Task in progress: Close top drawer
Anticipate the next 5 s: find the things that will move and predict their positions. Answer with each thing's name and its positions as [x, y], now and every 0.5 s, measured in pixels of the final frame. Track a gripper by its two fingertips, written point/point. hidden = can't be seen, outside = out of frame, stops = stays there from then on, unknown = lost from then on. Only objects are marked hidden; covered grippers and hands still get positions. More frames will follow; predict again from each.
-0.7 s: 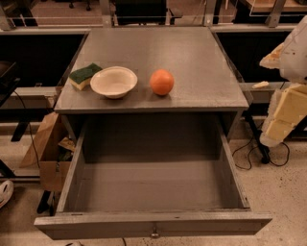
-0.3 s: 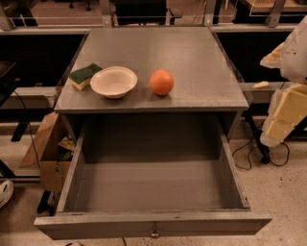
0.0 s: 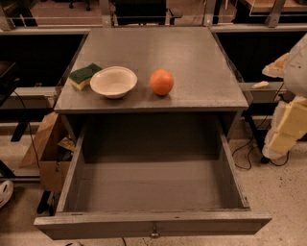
gray top drawer: [153, 179] [153, 179] [153, 179] [153, 179] [153, 179] [153, 179] [153, 178] [153, 174] [153, 167] [153, 160] [154, 157]
robot gripper with yellow fingers: [263, 72]/[269, 154] [248, 118]/[256, 194] [228, 177]/[232, 219] [219, 205]/[222, 231] [209, 234]/[212, 244] [201, 243]/[207, 244] [194, 235]/[198, 244] [192, 223]/[192, 244] [193, 205]/[192, 244] [193, 190]/[191, 243] [191, 184]/[183, 234]

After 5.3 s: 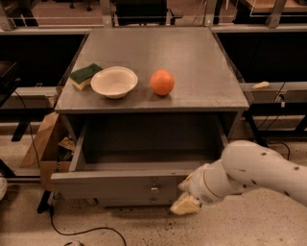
gray top drawer: [153, 156] [153, 153] [153, 150] [153, 146] [153, 143] [152, 141] [152, 139] [152, 138] stops
robot gripper with yellow fingers: [179, 186]/[173, 210] [177, 184]/[173, 197] [178, 175]/[171, 201] [181, 168]/[169, 206] [188, 159]/[173, 203] [193, 157]/[183, 181] [199, 152]/[194, 164] [205, 148]/[203, 153] [209, 143]/[206, 149] [215, 141]/[209, 151] [223, 142]/[205, 165]

